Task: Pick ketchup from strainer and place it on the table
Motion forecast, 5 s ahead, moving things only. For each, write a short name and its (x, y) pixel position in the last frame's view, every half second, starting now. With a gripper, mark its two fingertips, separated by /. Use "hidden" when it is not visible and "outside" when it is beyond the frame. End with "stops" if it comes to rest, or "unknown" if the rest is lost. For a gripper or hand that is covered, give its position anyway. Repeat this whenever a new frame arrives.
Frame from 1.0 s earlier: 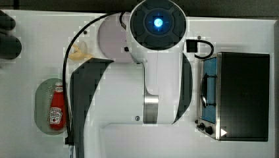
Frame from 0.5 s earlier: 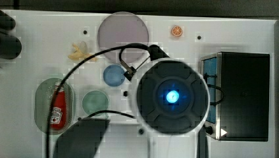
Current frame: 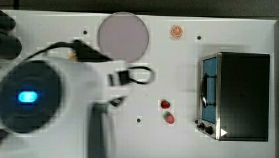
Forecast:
red ketchup bottle: hidden (58, 108) (58, 108) (58, 108) (58, 108) (59, 108) (58, 110) (35, 110) (33, 100) (65, 76) hidden
gripper: (115, 93)/(87, 76) (54, 106)/(27, 103) (37, 113)/(12, 114) (59, 113)/(39, 113) (66, 112)/(47, 112) (67, 112)/(51, 111) (63, 117)/(50, 115) (36, 120)/(21, 117) (32, 113)/(13, 110) (72, 84)/(55, 77) (127, 72)/(113, 61)

